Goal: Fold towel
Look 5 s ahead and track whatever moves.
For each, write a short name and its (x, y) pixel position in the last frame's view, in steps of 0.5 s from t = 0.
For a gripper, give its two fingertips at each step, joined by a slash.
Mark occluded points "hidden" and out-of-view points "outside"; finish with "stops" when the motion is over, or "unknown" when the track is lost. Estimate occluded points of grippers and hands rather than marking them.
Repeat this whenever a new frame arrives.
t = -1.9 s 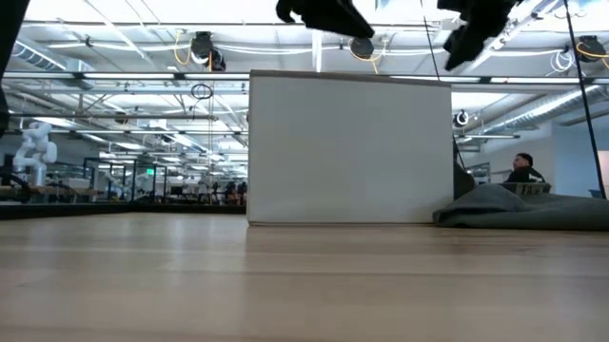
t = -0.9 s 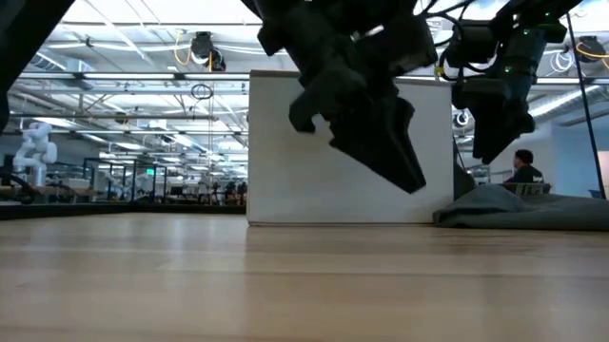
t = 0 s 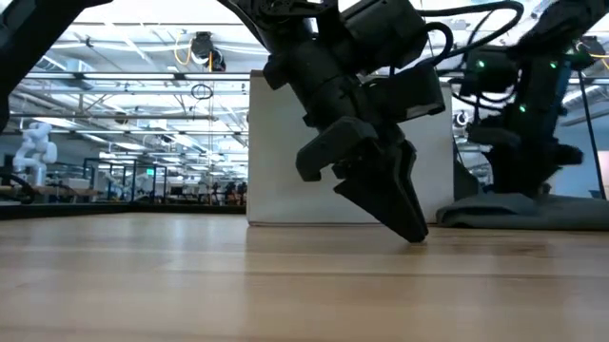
gray towel: (528, 211) (529, 211) (529, 207) (529, 203) (527, 201) (521, 198) (515, 194) (509, 189) (505, 187) (489, 188) (470, 190)
robot's left gripper: (419, 239)/(413, 247) (418, 241)/(412, 248) (427, 237)/(422, 245) (446, 236)/(444, 246) (511, 161)/(524, 163) (448, 178)/(480, 192) (424, 151)/(464, 162) (419, 141)/(462, 145) (392, 140)/(424, 151) (408, 142)/(409, 143) (350, 151)/(350, 152)
robot's right gripper: (496, 201)/(511, 204) (475, 204)/(486, 210) (492, 200)/(492, 200) (474, 163)/(474, 163) (456, 182)/(456, 182) (424, 121)/(424, 121) (416, 114)/(416, 114) (416, 115)/(416, 115) (416, 108)/(416, 108) (419, 112)/(419, 113) (462, 97)/(451, 111)

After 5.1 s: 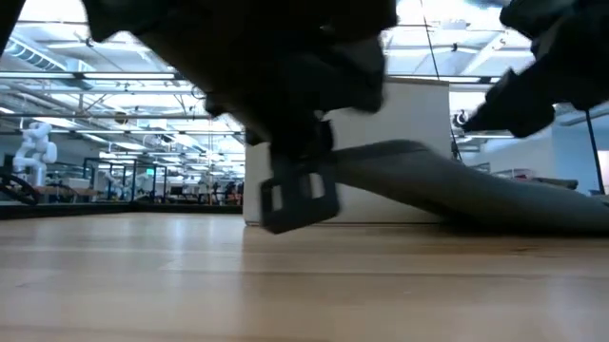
gray towel: (466, 190) (460, 195) (454, 201) (447, 206) (452, 206) (478, 180) (504, 153) (522, 138) (536, 132) (549, 125) (550, 123)
white cardboard box: (346, 149) (332, 149) (317, 149) (303, 149) stops
robot's left gripper: (334, 155)/(334, 156) (247, 162)/(247, 162) (233, 165)/(233, 165) (236, 167)/(236, 167) (245, 168)/(245, 168) (289, 181)/(289, 181) (365, 133)/(365, 133) (501, 48)/(501, 48) outside outside outside
robot's right gripper: (476, 110)/(460, 124) (488, 168)/(477, 174) (552, 218)/(533, 221) (549, 214)/(532, 219) (533, 243)/(522, 243) (546, 204)/(546, 204) (588, 10)/(588, 11) outside outside outside outside

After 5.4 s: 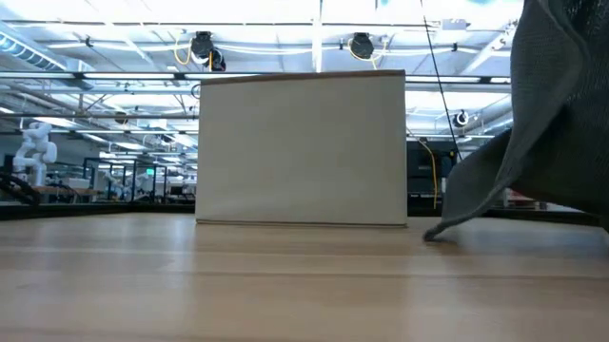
gray towel: (547, 123) (544, 112) (558, 130) (522, 195) (400, 185) (381, 190) (381, 190) (381, 190) (381, 190) (419, 157) (458, 127)
robot's right gripper: outside outside outside outside outside (508, 47)/(497, 44) (453, 97)/(448, 91) (426, 126)/(422, 120) (423, 140)/(422, 139) outside outside

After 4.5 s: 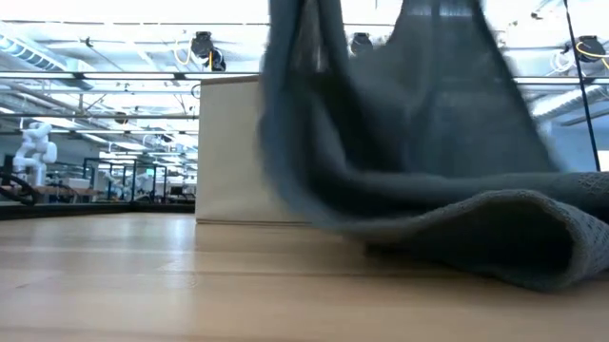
gray towel: (419, 157) (458, 127) (404, 114) (398, 118) (354, 128) (319, 145) (304, 162) (304, 170) stops

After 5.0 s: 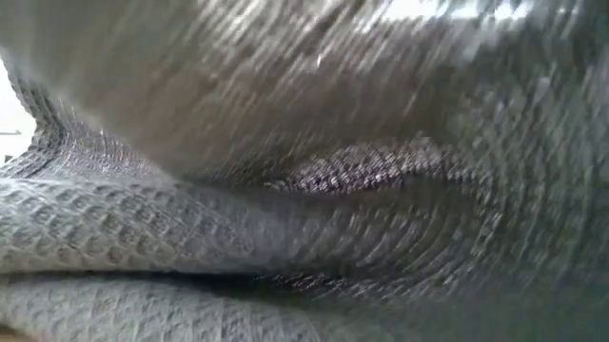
gray towel: (304, 171) (304, 171) (304, 171) (304, 171) (304, 166) (304, 171) (304, 171) (304, 171) (304, 171) (304, 171) (299, 182)
robot's left gripper: outside outside outside outside outside outside outside outside outside (229, 71)/(229, 70) (222, 159)/(222, 159)
robot's right gripper: outside outside outside outside outside outside outside outside outside outside (573, 94)/(573, 94)

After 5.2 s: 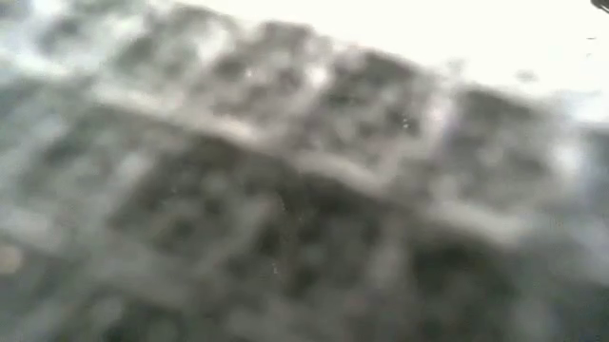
gray towel: (295, 190) (301, 181) (304, 210) (304, 221) (333, 242) (343, 252) (343, 252) (344, 253) (349, 255) stops
robot's left gripper: (200, 159)/(200, 159) (125, 13)/(124, 12) (135, 104)/(135, 104) (172, 138)/(172, 138) (204, 147)/(204, 147) (183, 230)/(183, 230) (189, 204)/(189, 204) (192, 223)/(192, 223) (190, 228)/(183, 225) (204, 217)/(187, 211) (193, 214)/(179, 212)

